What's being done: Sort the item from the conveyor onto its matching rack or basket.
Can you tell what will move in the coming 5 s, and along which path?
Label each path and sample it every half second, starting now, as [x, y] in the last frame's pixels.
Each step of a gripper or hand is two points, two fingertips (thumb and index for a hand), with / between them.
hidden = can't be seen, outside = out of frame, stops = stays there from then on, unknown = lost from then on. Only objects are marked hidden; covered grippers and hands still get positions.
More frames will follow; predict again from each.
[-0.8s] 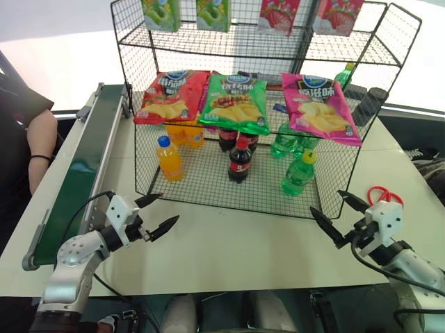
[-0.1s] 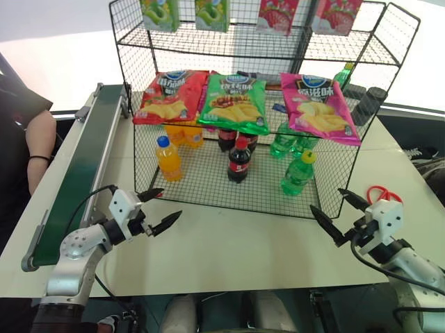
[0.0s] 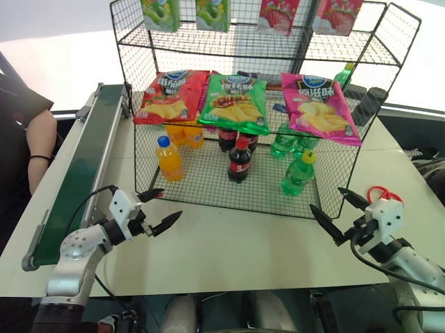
green soda bottle with yellow cap: [298, 174] [298, 174] [298, 174] [298, 174] [280, 179] [224, 159] [163, 114] [102, 68] [96, 80] [88, 95] [78, 117]
left gripper: [165, 189]/[183, 210] [166, 189]/[184, 210] [169, 188]/[188, 209] [173, 186]/[191, 208] [175, 188]/[193, 209] [159, 187]/[179, 205] [115, 180]/[142, 190] [72, 173]/[105, 174] [58, 174]/[91, 170] [53, 175]/[86, 168] [55, 173]/[86, 166]
right gripper: [309, 203]/[337, 187] [309, 205]/[337, 189] [306, 204]/[334, 187] [304, 203]/[331, 186] [304, 204]/[331, 188] [298, 201]/[325, 184] [287, 197]/[311, 179] [275, 193]/[297, 173] [228, 209]/[245, 181] [216, 210]/[233, 180] [217, 211]/[233, 182]
human hand: outside outside outside [303, 165]/[326, 166] [280, 173]/[298, 166] [218, 150]/[232, 136] [152, 101]/[164, 92] [86, 52]/[96, 49] [35, 110]/[48, 84] outside outside

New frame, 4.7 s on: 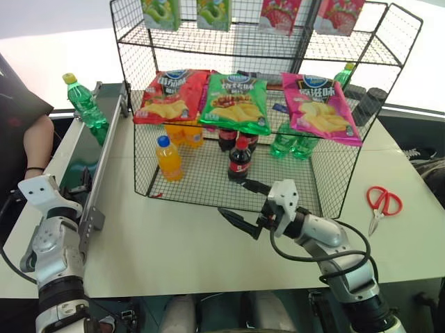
green soda bottle with yellow cap: [85, 102] [73, 127] [60, 152] [54, 167] [75, 134] [198, 174] [222, 180] [238, 182] [271, 179] [297, 173] [300, 171]
left gripper: [54, 174]/[87, 166] [55, 173]/[86, 166] [55, 172]/[85, 166] [56, 172]/[79, 168] [78, 144]/[105, 141] [195, 179]/[215, 191] [215, 184]/[231, 204] [226, 186]/[239, 212] [225, 184]/[238, 212] [228, 180]/[243, 207] [226, 179]/[243, 205]
right gripper: [217, 207]/[234, 178] [217, 213]/[233, 184] [217, 218]/[232, 190] [216, 219]/[232, 190] [219, 215]/[234, 187] [222, 207]/[238, 178] [226, 200]/[244, 175] [232, 193]/[253, 172] [257, 182]/[281, 170] [284, 169]/[310, 168] [289, 165]/[321, 165]

